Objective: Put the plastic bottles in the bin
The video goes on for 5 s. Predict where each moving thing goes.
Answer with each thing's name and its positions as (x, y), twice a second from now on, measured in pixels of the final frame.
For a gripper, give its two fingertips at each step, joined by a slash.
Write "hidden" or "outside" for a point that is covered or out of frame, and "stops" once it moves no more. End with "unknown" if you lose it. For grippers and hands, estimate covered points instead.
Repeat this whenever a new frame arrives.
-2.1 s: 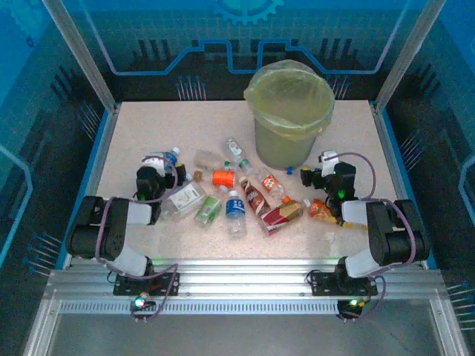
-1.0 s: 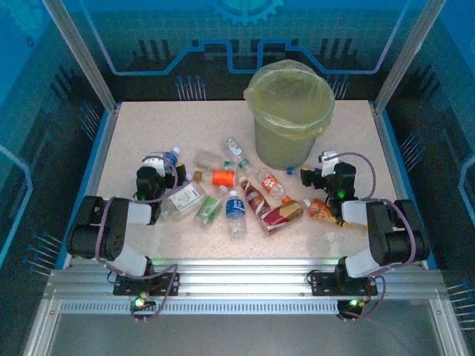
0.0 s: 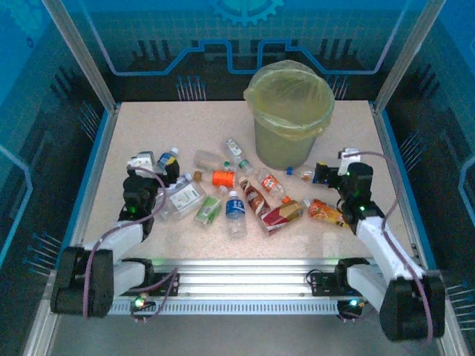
orange-label bottle with orange cap: (338, 217) (338, 217) (338, 217) (338, 217) (338, 217) (344, 216) (349, 212) (355, 193) (329, 151) (303, 109) (284, 78)
robot's left gripper: (145, 159)/(171, 158) (165, 160)/(189, 160) (177, 169)/(200, 169) (180, 171)/(202, 170) stops
robot's right gripper: (323, 163)/(351, 163) (337, 187)/(365, 197) (327, 204)/(351, 219) (323, 210)/(340, 233) (324, 203)/(338, 227) (331, 208)/(342, 229) (337, 212)/(345, 225) (353, 187)/(361, 196) (323, 92)/(336, 94) (278, 56)/(291, 53) (280, 93)/(290, 91)

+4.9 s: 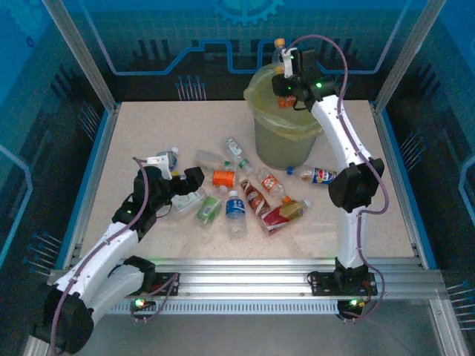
orange-label bottle with orange cap: (283, 75) (288, 89) hidden hidden hidden hidden hidden hidden hidden hidden hidden
red and gold label bottle: (284, 216) (284, 216) (284, 216) (284, 216) (284, 216) (284, 216) (284, 216) (284, 216) (288, 218) (293, 220) (297, 221)
robot's left gripper: (178, 173)/(200, 169) (176, 174)/(198, 170) (174, 173)/(197, 169) (170, 169)/(194, 165) (158, 165)/(183, 159) (160, 163)/(184, 156) (162, 161)/(186, 153) (164, 163)/(188, 155) stops
robot's right gripper: (277, 83)/(287, 81) (282, 101)/(293, 99) (277, 108)/(297, 103) (274, 105)/(299, 99) (296, 94)/(327, 93) (317, 165)/(347, 174) (288, 213)/(315, 223) (277, 215)/(301, 229) (275, 209)/(297, 225) (277, 209)/(297, 225) (284, 214)/(304, 229)

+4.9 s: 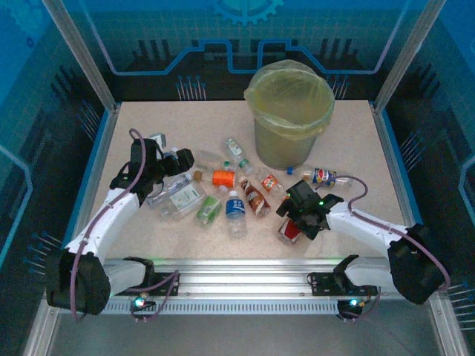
red and gold label bottle: (297, 221) (300, 221) (304, 212) (313, 176) (313, 127) (302, 112) (292, 96) (283, 96) hidden hidden hidden
robot's right gripper: (283, 213)/(303, 229) (287, 219)/(305, 231) (293, 214)/(308, 222) (306, 179)/(324, 184) (300, 114)/(321, 115) (289, 76)/(309, 75) (280, 90)/(297, 88) (272, 106)/(287, 102) (268, 117)/(285, 112) (266, 122)/(285, 116) (271, 105)/(296, 98)

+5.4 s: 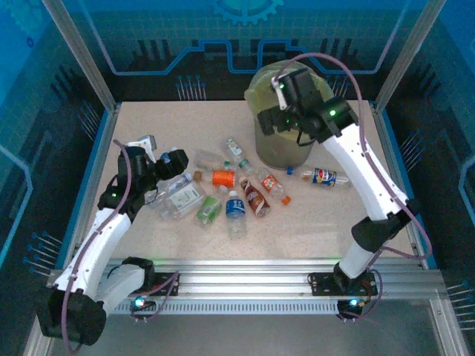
brown coffee bottle: (255, 198) (255, 198) (255, 198) (254, 198) (254, 198) (254, 197) (255, 196) (251, 180) (254, 132) (276, 88) (285, 83)
robot's right gripper: (268, 120)/(298, 108) (255, 173)/(284, 159) (252, 207)/(276, 194) (248, 208)/(266, 199) (250, 208)/(265, 200) (252, 210)/(268, 202) (253, 209)/(267, 202) (249, 199)/(262, 192) (246, 161)/(259, 154) (269, 107)/(283, 103) (281, 100)/(295, 97)

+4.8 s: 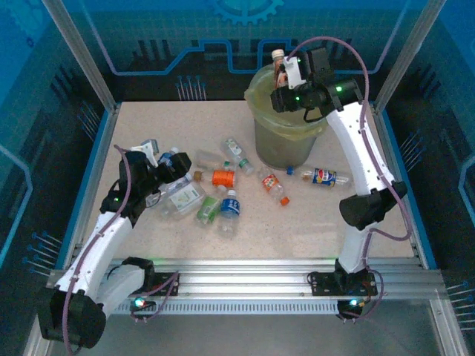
brown coffee bottle: (283, 79) (289, 88) (289, 98) (288, 102) hidden hidden hidden hidden hidden hidden hidden
robot's right gripper: (276, 101)/(290, 97) (283, 107)/(296, 103) (285, 118)/(297, 113) (285, 122)/(299, 116) (283, 126)/(303, 117) (286, 117)/(312, 108) (282, 110)/(314, 101) (257, 163)/(289, 153) (238, 199)/(267, 193) (226, 215)/(253, 209) (223, 218)/(248, 213)

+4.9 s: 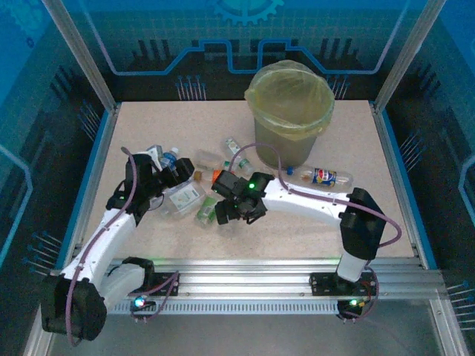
clear bottle with blue label: (229, 214) (229, 214) (234, 213) (240, 210) (243, 208) (243, 207) (247, 200) (251, 181) (260, 153) (274, 118) (285, 90)
robot's right gripper: (225, 217)/(250, 212) (222, 218)/(245, 214) (222, 216)/(244, 213) (230, 216)/(251, 214) (233, 219)/(254, 214) (238, 217)/(253, 213) (240, 210)/(256, 205) (243, 191)/(259, 187) (255, 154)/(271, 151) (272, 100)/(289, 97) (284, 100)/(299, 96)

